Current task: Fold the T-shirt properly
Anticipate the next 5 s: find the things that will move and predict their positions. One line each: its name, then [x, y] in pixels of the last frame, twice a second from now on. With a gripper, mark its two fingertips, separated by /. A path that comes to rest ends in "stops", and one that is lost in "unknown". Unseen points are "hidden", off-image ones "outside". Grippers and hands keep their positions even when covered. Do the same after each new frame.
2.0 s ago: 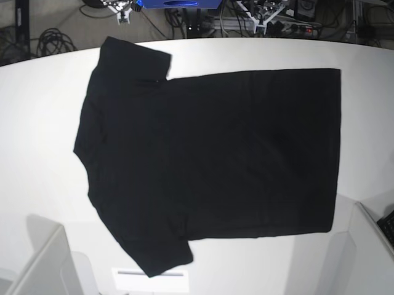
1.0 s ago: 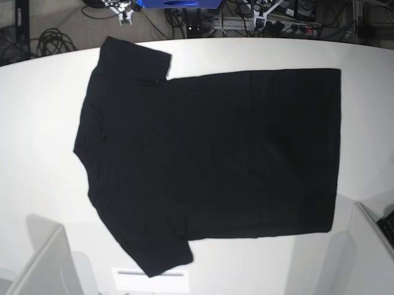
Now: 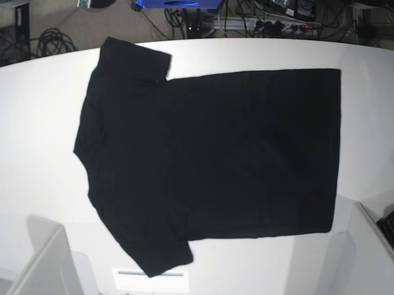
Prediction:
black T-shirt: [204, 154] [204, 154] [204, 154] [204, 154] [204, 154] [204, 154] [204, 154] [204, 154] [204, 154] [204, 153] [206, 140]
robot's left gripper: outside [315, 7]/[315, 7] [335, 46]/[335, 46] [368, 58]/[347, 63] [369, 58]/[348, 64] [365, 63]/[344, 69] [353, 65]/[333, 74] [346, 78]/[328, 87] [339, 81]/[322, 90] [325, 81]/[324, 81] [340, 70]/[339, 71]
robot's right gripper: outside [77, 22]/[76, 22] [63, 73]/[63, 73] [85, 100]/[76, 91] [90, 84]/[78, 72] [109, 83]/[96, 73] [106, 72]/[106, 72] [106, 72]/[106, 72] [107, 72]/[106, 72] [107, 70]/[106, 70] [100, 62]/[99, 62]

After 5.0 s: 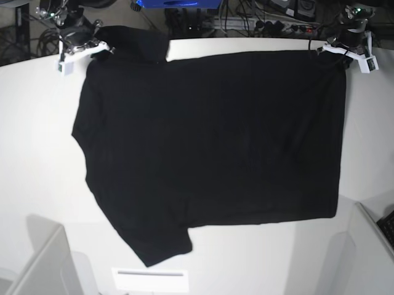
black T-shirt: [206, 140] [206, 137] [207, 141] [208, 146] [209, 162] [209, 164] [208, 166] [208, 167] stops
robot's left gripper: [340, 70]/[339, 71] [339, 71]/[339, 72] [338, 84]/[338, 84] [333, 107]/[333, 107] [339, 115]/[338, 115] [337, 113]/[336, 113] [339, 121]/[339, 121] [339, 114]/[339, 114] [342, 123]/[341, 123] [340, 122]/[340, 122] [347, 120]/[347, 120]
robot's right gripper: [100, 62]/[99, 62] [107, 71]/[107, 71] [107, 100]/[106, 100] [110, 123]/[110, 123] [104, 142]/[104, 142] [107, 156]/[106, 156] [106, 159]/[105, 159] [103, 165]/[103, 165] [104, 170]/[104, 169] [121, 172]/[121, 172] [111, 176]/[111, 176]

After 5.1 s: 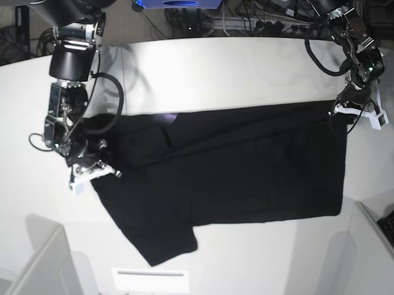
robot's left gripper: [347, 121]/[347, 121] [348, 124]/[347, 125] [360, 123]/[339, 138] [379, 125]/[352, 141] [369, 77]/[344, 90] [339, 95]/[339, 95] [338, 102]/[338, 102] [340, 116]/[340, 116] [343, 134]/[343, 134] [368, 126]/[368, 126] [371, 85]/[357, 97]
robot's right gripper: [110, 176]/[109, 176] [112, 176]/[111, 175] [107, 176]/[98, 167] [83, 150]/[74, 138] [89, 122]/[79, 104] [89, 122]/[80, 103] [89, 120]/[80, 101] [89, 121]/[80, 103] [88, 123]/[79, 104] [88, 125]/[79, 106] [91, 127]/[83, 109]

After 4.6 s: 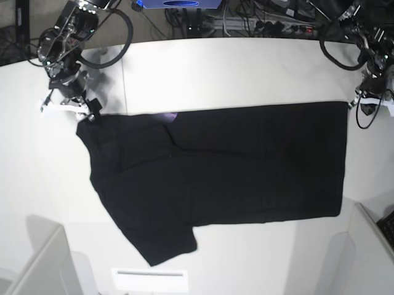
black T-shirt: [212, 170] [212, 170] [212, 170] [212, 170] [212, 170] [209, 158] [205, 145] [201, 131] [200, 118] [200, 114] [200, 113]
robot's left gripper: [364, 115]/[363, 115] [373, 86]/[355, 102] [355, 106]/[339, 122] [348, 119]/[332, 135] [343, 121]/[338, 126] [337, 119]/[336, 119] [337, 106]/[336, 107] [337, 85]/[336, 86] [336, 71]/[335, 72] [336, 70]/[335, 71] [350, 68]/[326, 78]
robot's right gripper: [88, 125]/[79, 107] [92, 128]/[83, 109] [95, 129]/[85, 112] [99, 141]/[91, 124] [97, 138]/[90, 126] [86, 123]/[86, 122] [76, 103]/[76, 103] [72, 92]/[72, 91] [72, 77]/[71, 76] [74, 70]/[74, 70] [63, 72]/[56, 58]

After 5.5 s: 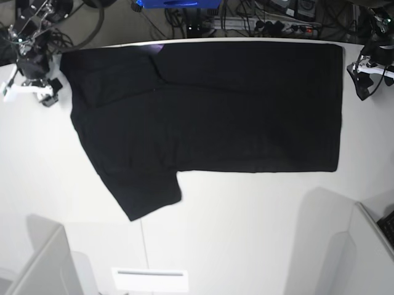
robot's left gripper: [386, 87]/[362, 99] [368, 99]/[368, 99] [368, 99]/[368, 99] [367, 99]/[367, 99] [368, 99]/[368, 99] [368, 102]/[367, 102] [387, 130]/[362, 141] [359, 158]/[335, 165] [343, 167]/[320, 175] [333, 171]/[319, 174] [325, 171]/[325, 171]
robot's right gripper: [46, 106]/[38, 93] [75, 157]/[64, 145] [92, 194]/[77, 183] [112, 204]/[93, 195] [135, 201]/[114, 196] [124, 196]/[122, 196] stops

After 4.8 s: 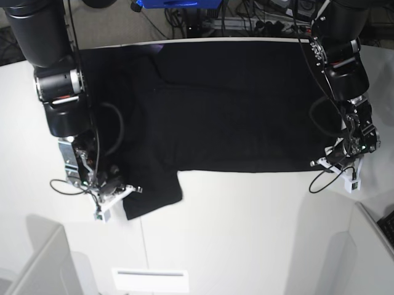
black T-shirt: [200, 113] [199, 112] [199, 112] [198, 110] [198, 103] [194, 96] [195, 91] [197, 85] [199, 82] stops
robot's left gripper: [325, 171]/[325, 171] [331, 170]/[330, 170] [335, 168]/[334, 169] [335, 157]/[334, 157] [342, 141]/[341, 141] [339, 129]/[338, 129] [336, 111]/[335, 111] [344, 112]/[343, 112] [342, 106]/[341, 105] [341, 101]/[340, 100] [340, 96]/[339, 96]
robot's right gripper: [125, 195]/[124, 195] [119, 192]/[118, 192] [111, 190]/[111, 190] [115, 186]/[115, 186] [100, 182]/[99, 182] [89, 174]/[88, 173] [72, 152]/[72, 152] [69, 138]/[69, 137] [73, 117]/[72, 116] [67, 108]/[67, 108] [72, 96]/[72, 95]

